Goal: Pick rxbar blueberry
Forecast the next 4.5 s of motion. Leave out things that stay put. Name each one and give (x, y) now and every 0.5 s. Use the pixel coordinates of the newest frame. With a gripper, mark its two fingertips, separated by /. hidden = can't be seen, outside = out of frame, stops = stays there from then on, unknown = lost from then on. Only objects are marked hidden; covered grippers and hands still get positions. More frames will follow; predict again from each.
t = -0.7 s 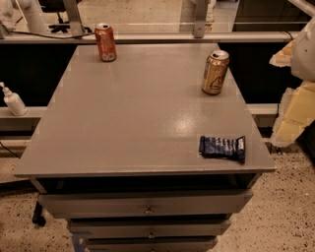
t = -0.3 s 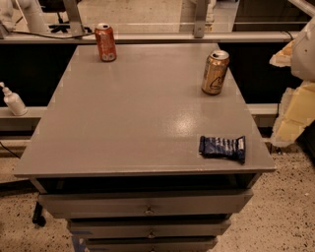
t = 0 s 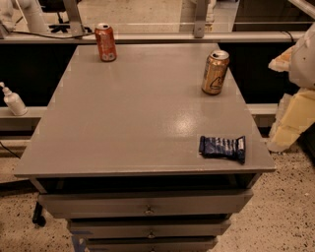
dark blue snack bar: (222, 149) (222, 149) (222, 149) (222, 149) (222, 149) (222, 149) (224, 143) (224, 135) (217, 121) (211, 111)
robot gripper: (272, 148)/(270, 66) (253, 159)/(256, 83) (239, 165)/(245, 94) (228, 168)/(235, 102) (222, 166)/(226, 116) (219, 159)/(220, 131) (220, 150)/(221, 131) (219, 140)/(221, 124) (213, 125)/(214, 110) (207, 113)/(209, 100)

